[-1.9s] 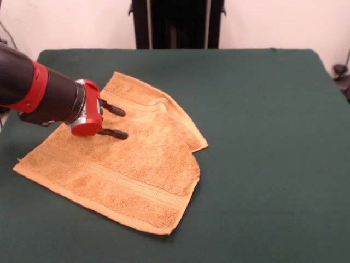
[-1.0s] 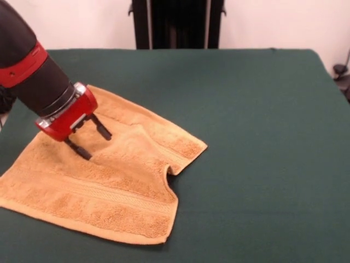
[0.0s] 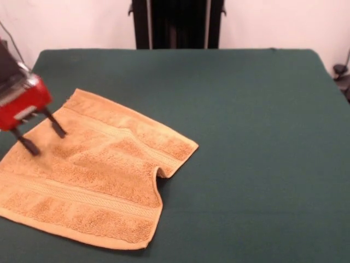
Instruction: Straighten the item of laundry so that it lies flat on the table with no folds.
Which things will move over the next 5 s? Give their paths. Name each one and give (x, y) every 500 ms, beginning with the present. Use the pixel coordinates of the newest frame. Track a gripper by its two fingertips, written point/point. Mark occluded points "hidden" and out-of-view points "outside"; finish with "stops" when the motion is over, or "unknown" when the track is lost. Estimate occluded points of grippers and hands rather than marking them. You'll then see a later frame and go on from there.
gripper: (70, 139)/(51, 152) outside outside outside (4, 92)/outside outside outside outside outside outside outside

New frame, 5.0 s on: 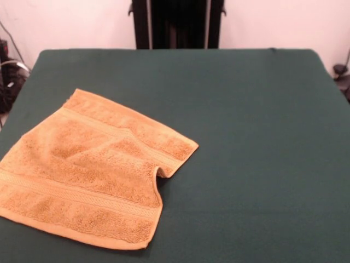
orange towel: (86, 172) (86, 172) (86, 172) (86, 172) (86, 172) (86, 172) (86, 172) (86, 172) (86, 172) (77, 172) (59, 171)
gripper: outside outside outside outside outside outside (27, 137)/(5, 128) (26, 144)/(4, 134) (27, 150)/(6, 139) (21, 154)/outside outside

